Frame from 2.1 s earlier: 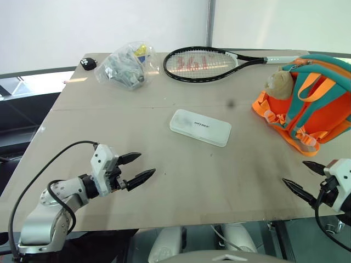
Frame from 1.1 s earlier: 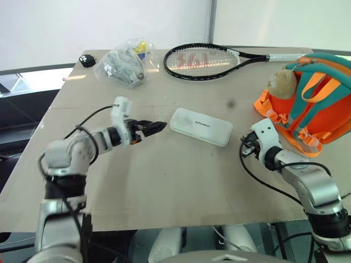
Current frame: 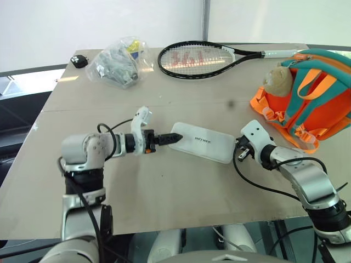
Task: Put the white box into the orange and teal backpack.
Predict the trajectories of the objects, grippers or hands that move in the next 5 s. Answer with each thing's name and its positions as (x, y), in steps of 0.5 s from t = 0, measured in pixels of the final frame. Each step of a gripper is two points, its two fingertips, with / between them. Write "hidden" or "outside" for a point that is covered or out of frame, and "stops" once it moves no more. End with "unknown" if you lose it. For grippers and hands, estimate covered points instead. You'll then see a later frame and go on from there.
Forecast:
white box: (202, 142) (195, 142) (194, 141) (191, 141) (182, 138) (183, 125) (185, 118) (183, 104) (169, 76) (168, 85) (175, 105)
orange and teal backpack: (310, 96) (310, 96) (310, 96) (310, 96) (311, 97) (312, 98) (312, 98) (308, 93) (252, 106) (245, 111) (250, 110)
beige plush keychain: (278, 82) (278, 82) (278, 82) (278, 82) (278, 82) (282, 83) (282, 83) (273, 74) (217, 110) (221, 124) (228, 125)
left gripper: (183, 136)/(177, 137) (174, 152)/(167, 152) (159, 139)/(152, 139) (174, 137)/(167, 139) (177, 138)/(172, 139) (176, 127)/(172, 129) (179, 123)/(174, 125) (178, 110)/(174, 113) (166, 83)/(163, 87) (161, 95)/(158, 96) (167, 116)/(163, 111)
right gripper: (235, 142)/(246, 136) (231, 136)/(243, 131) (238, 134)/(250, 129) (227, 140)/(237, 134) (227, 139)/(238, 133) (282, 130)/(297, 123) (292, 107)/(320, 108) (280, 90)/(293, 85) (239, 115)/(247, 111) (242, 123)/(247, 120) (245, 121)/(248, 118)

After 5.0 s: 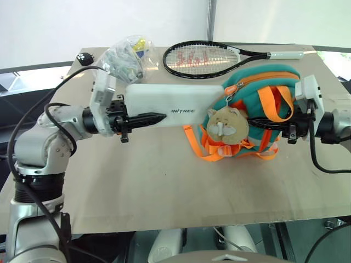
white box: (175, 105) (211, 104) hidden hidden hidden hidden hidden hidden hidden hidden hidden
orange and teal backpack: (250, 110) (248, 110) (242, 114) (240, 110) (238, 110) (238, 111) (238, 111) (234, 106) (230, 101) (239, 99) (252, 90)
beige plush keychain: (228, 125) (218, 127) (191, 120) (200, 115) (207, 118) (211, 120) (218, 119) (197, 110) (175, 115) (187, 132) (196, 126)
left gripper: (167, 116)/(163, 111) (202, 117)/(198, 110) (222, 108)/(218, 101) (174, 104)/(175, 96) (189, 115)/(186, 103) (193, 114)/(189, 102) (214, 127)/(208, 112) (198, 119)/(193, 112) (175, 121)/(171, 119) (188, 138)/(184, 135) (197, 132)/(193, 129)
right gripper: (245, 121)/(248, 118) (237, 122)/(241, 119) (233, 127)/(238, 124) (233, 117)/(237, 115) (231, 117)/(236, 115) (230, 118)/(235, 116) (231, 119)/(236, 117) (235, 107)/(240, 106) (242, 94)/(247, 92) (256, 88)/(260, 86) (273, 74)/(277, 72)

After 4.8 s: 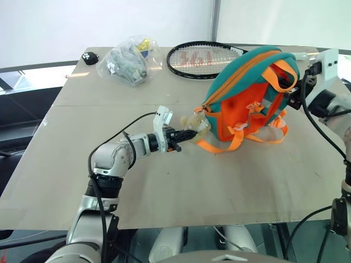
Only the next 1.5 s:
orange and teal backpack: (250, 94) (254, 84) (260, 96) (264, 101)
beige plush keychain: (196, 127) (196, 125) (190, 119) (204, 128)
left gripper: (197, 133)/(193, 130) (197, 130)/(192, 128) (192, 125)/(180, 117) (176, 150)/(164, 135)
right gripper: (270, 82)/(274, 80) (278, 61)/(282, 59) (272, 101)/(278, 98) (276, 149)/(295, 128)

